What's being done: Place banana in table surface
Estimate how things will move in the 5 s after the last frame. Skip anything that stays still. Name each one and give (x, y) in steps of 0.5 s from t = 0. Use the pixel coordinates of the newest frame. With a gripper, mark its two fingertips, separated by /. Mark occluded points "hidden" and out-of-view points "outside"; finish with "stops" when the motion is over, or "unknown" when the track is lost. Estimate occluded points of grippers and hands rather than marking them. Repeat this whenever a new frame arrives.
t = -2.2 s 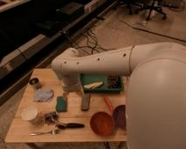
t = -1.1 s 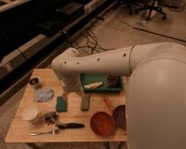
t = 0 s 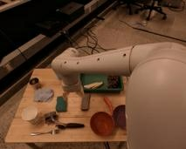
robot's right gripper: (65, 97)/(83, 96) (70, 88)/(88, 88) (80, 75)/(96, 78) (83, 72)/(99, 76) (83, 72)/(98, 75) (86, 72)/(101, 75) (88, 75)/(102, 79) (88, 75)/(102, 79) (89, 77)/(102, 81) (90, 81)/(102, 86) (91, 83)/(103, 88)

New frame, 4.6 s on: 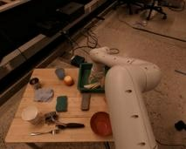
pale yellow banana: (94, 85) (94, 85) (94, 85) (94, 85) (96, 85) (96, 82) (95, 77) (91, 71) (85, 72) (77, 77) (73, 82)
robot's right gripper: (90, 82)/(103, 86) (91, 83)/(103, 88) (91, 84)/(104, 89) (92, 85)/(103, 89) (97, 86)/(99, 87) (97, 84)/(98, 84) (96, 76)/(97, 76) (93, 70)/(94, 71) (87, 70)/(88, 71) (80, 76)/(81, 76) (73, 80)/(74, 80)

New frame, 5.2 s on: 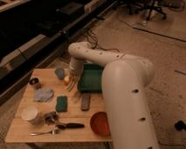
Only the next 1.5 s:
pale yellow banana: (71, 84) (71, 89) (71, 93) (71, 98)
robot's right gripper: (72, 82)/(73, 82) (71, 86)/(73, 85) (71, 90)/(73, 90) (71, 94)/(72, 94)

